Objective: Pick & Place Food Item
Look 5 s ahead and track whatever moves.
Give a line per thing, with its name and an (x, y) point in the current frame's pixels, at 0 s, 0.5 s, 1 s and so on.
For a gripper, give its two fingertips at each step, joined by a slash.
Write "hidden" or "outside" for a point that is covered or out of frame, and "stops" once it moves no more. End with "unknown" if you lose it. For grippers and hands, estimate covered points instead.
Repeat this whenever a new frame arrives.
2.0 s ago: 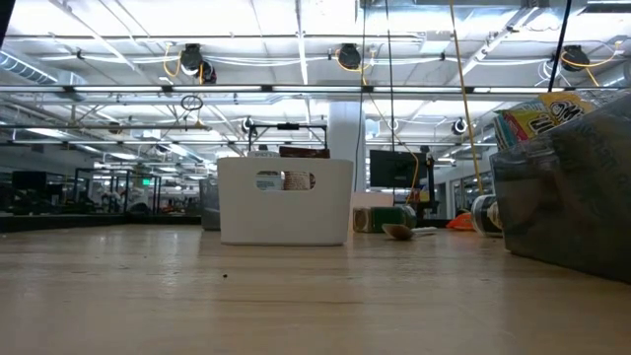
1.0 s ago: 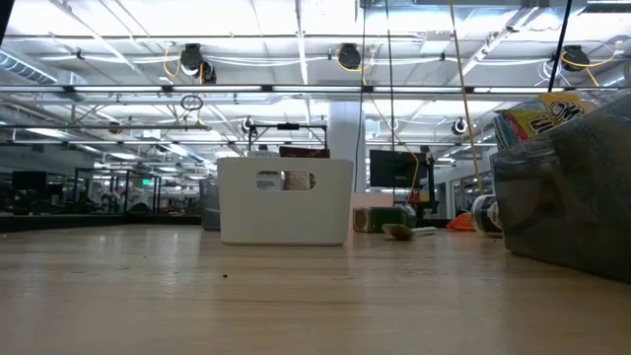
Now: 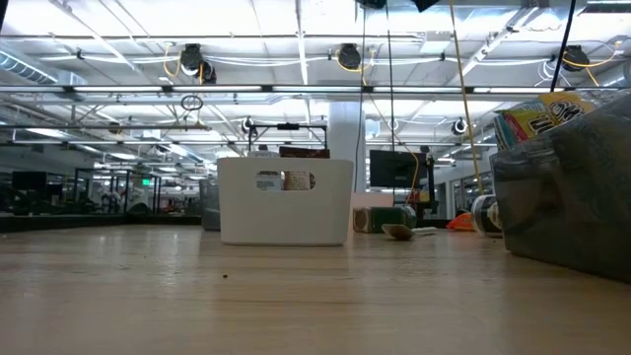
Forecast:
spice bottle with purple label: hidden hidden hidden (300, 32) (281, 84) (267, 115) (257, 130) (249, 146) (259, 156) (259, 175) (262, 183)
robot's left gripper: outside outside outside (294, 27)/(287, 2) (289, 68)/(283, 50) (273, 93)/(271, 76) (256, 107)/(255, 92) (249, 122)/(250, 110) (258, 129)/(260, 120) (259, 146)/(259, 139) (260, 149)/(261, 143)
robot's right gripper: outside outside outside outside/(407, 4) outside/(410, 21) (421, 5)/(415, 26) (420, 7)/(414, 28) (416, 14)/(411, 33) (409, 20)/(404, 40) stops

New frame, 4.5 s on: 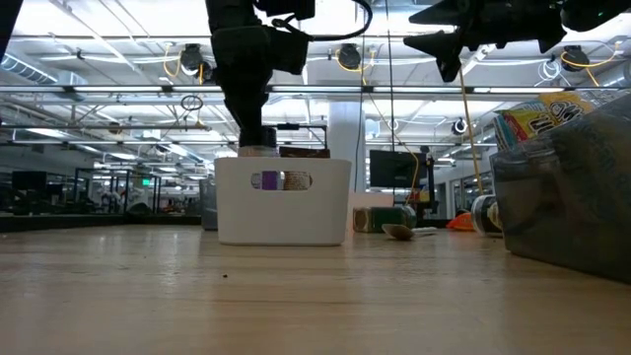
spice bottle with purple label: (259, 175) (262, 183) (264, 187) stops
robot's left gripper: (259, 146)/(259, 139) (260, 149)/(261, 143) (264, 158)/(265, 152) (261, 161)/(263, 154) (260, 159)/(262, 148) (255, 127)/(257, 112) outside outside outside outside (270, 5)/outside
robot's right gripper: (407, 19)/(403, 38) (407, 19)/(403, 38) (408, 19)/(403, 39) (408, 19)/(404, 39) (408, 19)/(404, 39) (408, 19)/(403, 38) (404, 27)/(402, 46) (400, 40)/(401, 57) (382, 66)/(386, 84) (352, 40)/(353, 59) (351, 28)/(350, 48)

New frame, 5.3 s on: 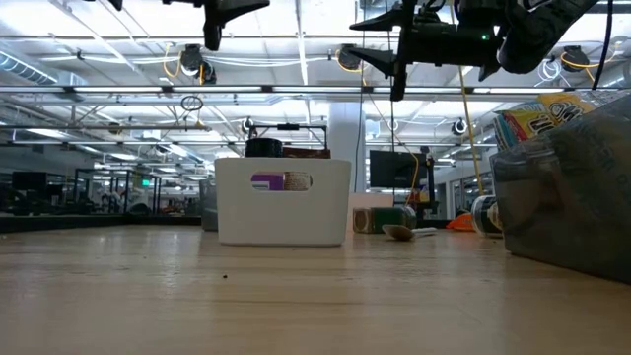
metal spoon: (406, 232) (406, 232) (406, 232) (406, 232) (406, 232) (406, 232) (406, 232) (399, 231) (390, 231) stops
robot's right gripper: (351, 28)/(350, 48) outside/(361, 7) (353, 10)/(356, 26) (389, 47)/(387, 58) (419, 132)/(406, 137) (422, 197)/(406, 196) (424, 212)/(406, 211) (434, 228)/(420, 227) (411, 228)/(399, 225) (407, 228)/(397, 224) (404, 228)/(394, 225)

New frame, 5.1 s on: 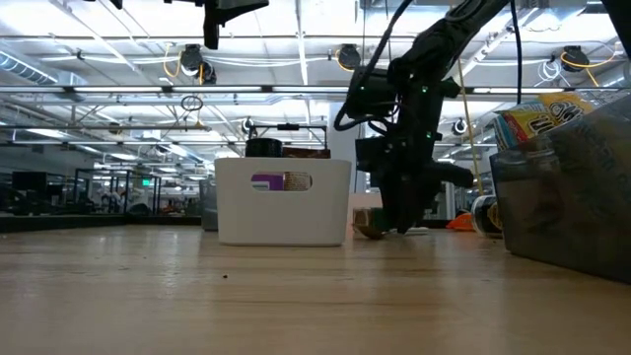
metal spoon: (387, 231) (388, 231) (408, 230) (389, 122) (333, 35) (303, 17) (302, 20) (302, 21) (301, 18) stops
jar with black and white label: (492, 216) (492, 216) (492, 216) hidden hidden (500, 216) (517, 216) hidden hidden hidden (510, 216)
robot's left gripper: outside outside outside outside (294, 23)/outside (306, 37)/(309, 14) (300, 50)/(306, 32) (299, 51)/(306, 34) (306, 24)/(312, 6) (294, 36)/(303, 23) (303, 46)/(311, 34)
robot's right gripper: (402, 227)/(392, 224) (405, 234)/(396, 232) (420, 230)/(419, 229) (395, 128)/(395, 128) (334, 36)/(334, 36) (304, 16)/(304, 16) (304, 6)/(304, 6) (305, 9)/(305, 10) (310, 29)/(310, 29) (308, 9)/(308, 9) (308, 6)/(308, 6)

